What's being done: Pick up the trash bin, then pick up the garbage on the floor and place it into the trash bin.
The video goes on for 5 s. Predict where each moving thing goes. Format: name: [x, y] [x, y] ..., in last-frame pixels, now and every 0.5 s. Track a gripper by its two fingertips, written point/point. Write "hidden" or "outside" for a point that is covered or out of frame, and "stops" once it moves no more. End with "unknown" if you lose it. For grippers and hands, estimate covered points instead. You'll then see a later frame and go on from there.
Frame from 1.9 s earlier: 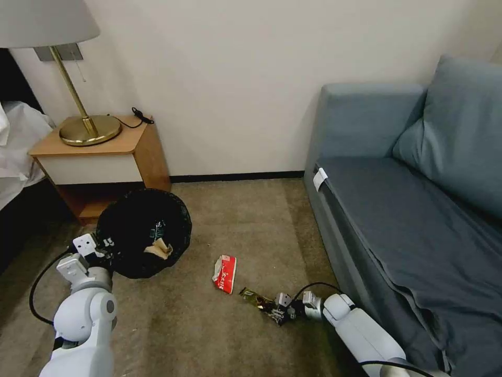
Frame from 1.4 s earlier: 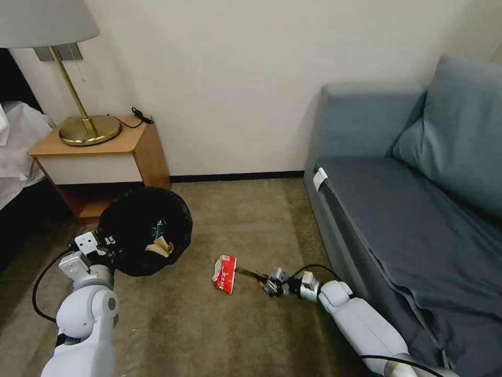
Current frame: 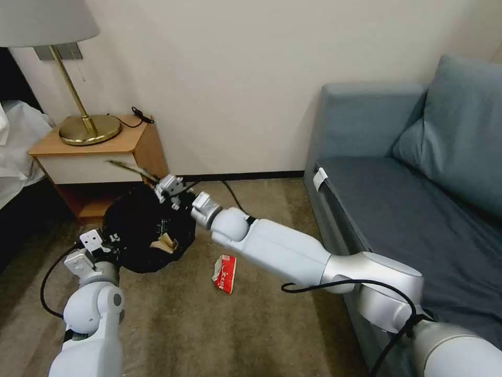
dark green snack wrapper: [135, 170] [134, 203] [132, 216] [136, 227] [146, 238] [147, 241] [144, 243] [147, 246] [145, 248] stops
robot's right gripper: [146, 179]/[145, 179] [147, 207]/[143, 212] [156, 195]/[139, 214] [170, 201]/[143, 217] [176, 191]/[147, 204] [222, 172]/[197, 184] [246, 211]/[224, 220] [232, 239]/[210, 248] [231, 255]/[211, 266] [229, 262]/[211, 275] [228, 271]/[211, 285]

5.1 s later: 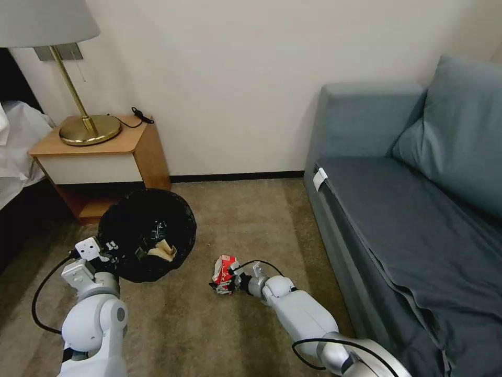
crushed red and white paper cup: [225, 273] [225, 274] [225, 274] [224, 275] [222, 278] [221, 279] [221, 279] [221, 279] [221, 279] stops
robot's right gripper: [229, 270]/[211, 284] [228, 269]/[210, 282] [225, 267]/[207, 280] [221, 275]/[209, 284] [216, 282]/[214, 283] [202, 261]/[197, 269] [204, 249]/[201, 273] [210, 253]/[215, 278] [219, 263]/[229, 285] [216, 264]/[227, 286] [219, 274]/[226, 289]

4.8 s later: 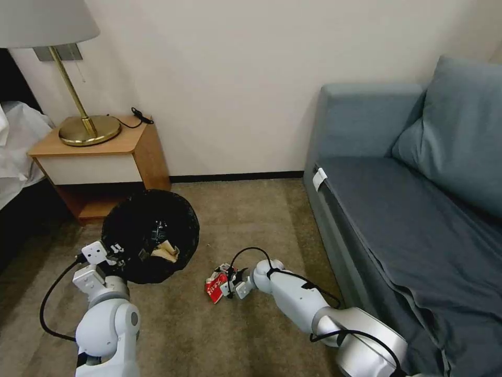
trash bin with black liner: [151, 236] [151, 237] [152, 237] [154, 234] [155, 231] [158, 231] [158, 232] [158, 232] [160, 231] [160, 231] [156, 233]
dark green snack wrapper: [146, 251] [146, 251] [147, 252] [149, 249] stops
crushed red and white paper cup: [219, 283] [218, 282] [218, 283] [237, 243] [257, 202] [229, 158] [168, 157] [143, 191] [147, 216] [151, 229] [147, 235]
robot's left gripper: [110, 240]/[111, 240] [111, 241]/[111, 241] [112, 241]/[113, 241] [113, 237]/[114, 237] [116, 235]/[116, 235] [122, 236]/[123, 235] [123, 235]/[123, 234] [121, 236]/[121, 236] [123, 235]/[124, 235] [124, 235]/[124, 235] [114, 242]/[115, 242]
robot's right gripper: [217, 271]/[227, 290] [221, 277]/[224, 284] [222, 279]/[222, 279] [216, 255]/[216, 255] [265, 215]/[265, 216] [252, 156]/[252, 156] [170, 159]/[169, 160] [155, 201]/[155, 201] [168, 222]/[167, 224] [175, 200]/[161, 216] [254, 146]/[222, 163]

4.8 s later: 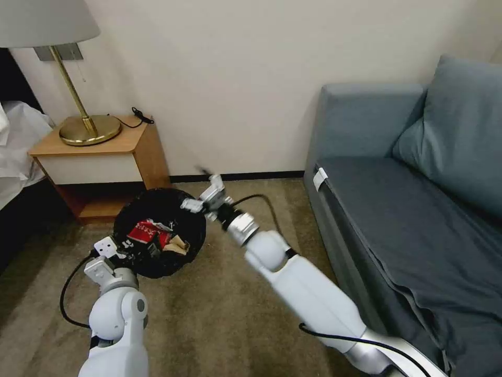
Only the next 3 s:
trash bin with black liner: [159, 232] [151, 234] [143, 236] [135, 237] stops
dark green snack wrapper: [155, 248] [148, 247] [141, 247] [135, 246] [134, 241] hidden hidden
crushed red and white paper cup: [150, 233] [144, 236] [137, 240] [131, 243] [128, 240] stops
robot's left gripper: [122, 239]/[123, 239] [117, 246]/[118, 245] [109, 252]/[109, 251] [108, 258]/[111, 252] [94, 254]/[110, 234] [98, 217]/[133, 209] [129, 211]/[163, 211]
robot's right gripper: [206, 162]/[180, 183] [308, 155]/[274, 165] [347, 179]/[313, 184] [353, 183]/[318, 188] [349, 185]/[316, 189] [333, 189]/[302, 188] [329, 209]/[297, 209]

